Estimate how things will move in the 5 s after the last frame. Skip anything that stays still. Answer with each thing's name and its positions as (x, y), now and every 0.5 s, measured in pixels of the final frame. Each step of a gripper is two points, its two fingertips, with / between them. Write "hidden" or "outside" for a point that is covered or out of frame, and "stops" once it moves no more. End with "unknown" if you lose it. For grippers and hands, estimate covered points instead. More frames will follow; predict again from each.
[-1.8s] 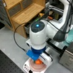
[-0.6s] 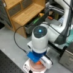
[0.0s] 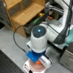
orange toy carrot: (38, 62) (38, 62) (38, 62) (38, 62) (37, 62) (37, 62) (36, 59) (36, 56) (36, 53) (36, 51) (35, 49)
gripper: (35, 56)/(43, 64) (35, 56)/(43, 64) (35, 56)/(43, 64) (36, 57)/(42, 63) (38, 59)/(41, 62) (38, 58)/(41, 61) (37, 56)/(40, 59) (37, 53)/(39, 57) (38, 50)/(39, 54) (38, 48)/(38, 52) (36, 48)/(35, 52)

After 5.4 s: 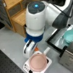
orange toy carrot: (35, 48) (36, 45) (37, 43) (42, 40) (48, 36) (53, 32) (57, 31) (63, 29) (68, 28) (69, 28) (70, 30)
gripper: (35, 46)/(33, 50) (35, 45)/(32, 48) (38, 41)/(35, 45) (43, 38)/(40, 41) (50, 33)/(47, 36) (52, 31)/(50, 34) (58, 29)/(56, 31) (64, 27)/(62, 29) (68, 26)/(66, 29) (69, 27)/(67, 29) (69, 29)/(67, 31)

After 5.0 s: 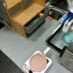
orange toy carrot: (70, 30) (71, 34) (72, 36) (72, 35) (71, 35) (70, 34) (69, 33) (69, 31) (69, 30) (70, 31) (72, 31)
teal bowl: (70, 36) (71, 37) (72, 37) stops
gripper: (69, 29)/(67, 31) (72, 34)/(70, 36) (72, 35)/(70, 36) (71, 34)/(70, 36) (71, 33)/(69, 35) (71, 32)/(68, 34) (69, 31)/(67, 33) (68, 29)/(66, 31) (69, 29)/(66, 31) (70, 29)/(68, 31) outside/(71, 33)

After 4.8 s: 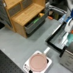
orange toy carrot: (72, 31) hidden hidden hidden hidden hidden (71, 40) stops
gripper: (72, 30)/(70, 32) outside/(71, 34) outside/(71, 34) outside/(72, 35) outside/(72, 35) outside/(72, 36) outside/(71, 36) outside/(71, 36) outside/(72, 36) (72, 28)/(71, 35) (66, 26)/(67, 33)

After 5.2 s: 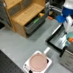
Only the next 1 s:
gripper: (63, 26)/(65, 32) (56, 26)/(61, 32) (52, 28)/(59, 33)

